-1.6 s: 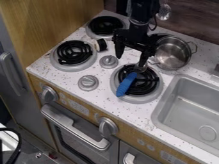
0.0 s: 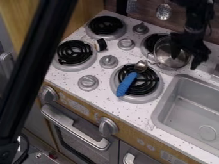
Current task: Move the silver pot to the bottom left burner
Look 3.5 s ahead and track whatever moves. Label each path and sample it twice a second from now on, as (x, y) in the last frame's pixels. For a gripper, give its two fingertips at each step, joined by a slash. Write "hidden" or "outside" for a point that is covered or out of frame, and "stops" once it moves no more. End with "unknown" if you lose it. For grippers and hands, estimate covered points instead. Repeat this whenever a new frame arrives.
silver pot: (172, 53) (172, 53) (173, 58) (167, 54) (153, 46) (118, 35) (83, 35) (65, 45)
black robot gripper: (174, 59)/(193, 69) (173, 66)/(190, 78) (176, 71)/(184, 79) (178, 66)/(182, 70) (166, 55)/(169, 58) (132, 41)/(135, 45) (97, 39)/(100, 42) (78, 49)/(81, 52)

